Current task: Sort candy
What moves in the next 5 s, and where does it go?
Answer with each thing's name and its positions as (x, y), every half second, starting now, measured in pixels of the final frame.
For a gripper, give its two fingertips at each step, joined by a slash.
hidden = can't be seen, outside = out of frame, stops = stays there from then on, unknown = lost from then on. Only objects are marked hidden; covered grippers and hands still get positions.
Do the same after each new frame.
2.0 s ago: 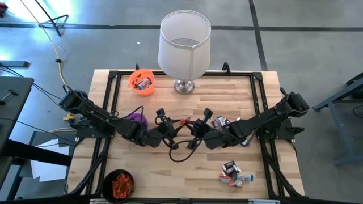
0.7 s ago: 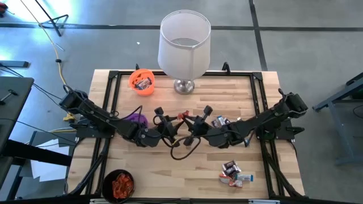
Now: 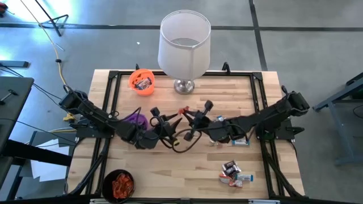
orange wrapped candy: (183, 110) (189, 107) (197, 104) (191, 112) (191, 114) (193, 113) (193, 111) (192, 112) (190, 113) (187, 115) (170, 125)
robot's left gripper: (179, 114)/(182, 117) (175, 114)/(178, 117) (182, 115)/(184, 119) (188, 112)/(189, 116) (190, 116)/(191, 122) (191, 114)/(192, 121) (191, 108)/(193, 116) (192, 105)/(194, 113) (193, 110)/(194, 114) (193, 111)/(194, 112) (187, 110)/(187, 110)
robot's right gripper: (182, 111)/(182, 111) (187, 107)/(187, 107) (197, 105)/(197, 105) (190, 115)/(190, 115) (189, 117)/(189, 117) (193, 113)/(193, 112) (193, 112)/(193, 112) (192, 114)/(192, 113) (189, 114)/(189, 114) (189, 116)/(190, 111) (203, 117)/(205, 110)

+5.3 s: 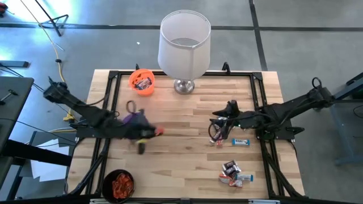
orange wrapped candy: (159, 131) (131, 164) (121, 175) (123, 177) (125, 180) (128, 182) stops
robot's left gripper: (163, 131)/(163, 131) (131, 168)/(132, 168) (116, 178)/(116, 179) (116, 182)/(119, 184) (133, 167)/(135, 169) (160, 137)/(161, 140) (169, 131)/(170, 134) (178, 124)/(179, 127) (192, 133)/(191, 136) (198, 135)/(197, 138) (198, 129)/(197, 132)
robot's right gripper: (210, 120)/(212, 114) (207, 121)/(210, 117) (206, 115)/(209, 111) (206, 117)/(209, 112) (206, 113)/(210, 109) (206, 113)/(210, 109) (204, 111)/(207, 108) (204, 111)/(207, 108) (204, 111)/(207, 108) (204, 110)/(207, 107) (203, 116)/(206, 113)

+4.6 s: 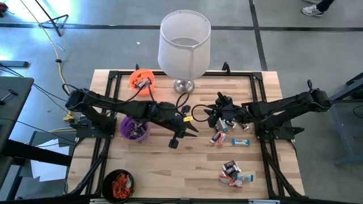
orange and white wrapped candy: (221, 139) (221, 139) (221, 139) (221, 139) (221, 139) (221, 139) (220, 137) (210, 134) (204, 130) (205, 127) (200, 128)
robot's left gripper: (198, 133)/(197, 136) (197, 129)/(196, 132) (188, 131)/(187, 134) (178, 124)/(177, 127) (176, 122)/(175, 124) (176, 122)/(176, 124) (182, 120)/(181, 123) (181, 129)/(180, 132) (188, 138)/(188, 142) (194, 132)/(194, 136) (196, 132)/(195, 136)
robot's right gripper: (204, 110)/(208, 106) (204, 119)/(207, 116) (221, 138)/(225, 136) (218, 143)/(223, 143) (219, 141)/(224, 141) (222, 140)/(223, 140) (220, 141)/(220, 141) (211, 140)/(211, 140) (200, 136)/(200, 136) (206, 130)/(206, 130) (197, 131)/(197, 131)

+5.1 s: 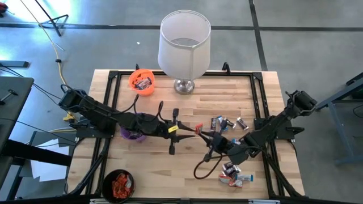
orange and white wrapped candy: (199, 129) (199, 130) (199, 129) (199, 130) (194, 129) (164, 138) (137, 159) (121, 176) (120, 180) stops
robot's left gripper: (196, 132)/(195, 135) (196, 128)/(196, 132) (198, 130)/(197, 134) (197, 131)/(197, 132) (196, 131)/(196, 131) (167, 134)/(167, 134) (141, 165)/(141, 165) (115, 176)/(115, 176) stops
robot's right gripper: (197, 131)/(197, 131) (196, 134)/(196, 134) (194, 132)/(194, 132) (194, 133)/(194, 132) (194, 138)/(196, 131) (200, 141)/(204, 133) (203, 133)/(207, 125) (204, 138)/(206, 130) (203, 121)/(208, 115) (199, 137)/(202, 130) (200, 145)/(203, 138)

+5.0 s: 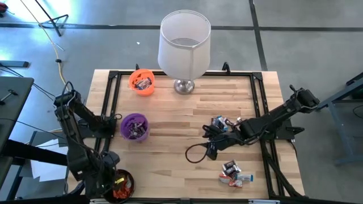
robot's left gripper: (115, 177)/(115, 177) (119, 177)/(120, 177) (123, 177)/(124, 177) (122, 176)/(123, 176) (120, 178)/(122, 179) (146, 165)/(148, 169) (167, 159)/(168, 165) (172, 157)/(172, 162) (174, 150)/(174, 155) (171, 138)/(171, 143) (173, 131)/(173, 136)
robot's right gripper: (200, 145)/(203, 138) (200, 145)/(203, 138) (200, 145)/(203, 138) (200, 145)/(203, 138) (200, 145)/(203, 138) (200, 145)/(203, 138) (200, 145)/(203, 138) (199, 143)/(202, 136) (200, 146)/(203, 141) (228, 143)/(233, 138) (247, 143)/(249, 138)

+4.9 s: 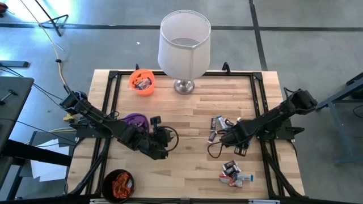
blue and white wrapped candy: (240, 142) (240, 142) (240, 142) (240, 142) hidden hidden hidden hidden (190, 140) (186, 145) (185, 147)
robot's left gripper: (172, 132)/(173, 137) (174, 130)/(175, 135) (175, 130)/(175, 135) (175, 132)/(175, 136) (175, 132)/(176, 136) (175, 133)/(176, 137) (175, 135)/(176, 140) (175, 142)/(176, 147) (179, 142)/(180, 147) (182, 142)/(183, 147) (186, 144)/(186, 149)
robot's right gripper: (244, 143)/(245, 138) (246, 144)/(248, 139) (248, 146)/(249, 141) (241, 145)/(243, 140) (243, 141)/(245, 136) (243, 141)/(244, 138) (236, 137)/(236, 137) (203, 137)/(203, 137) (189, 142)/(189, 142) (183, 147)/(183, 146) (183, 148)/(183, 148)

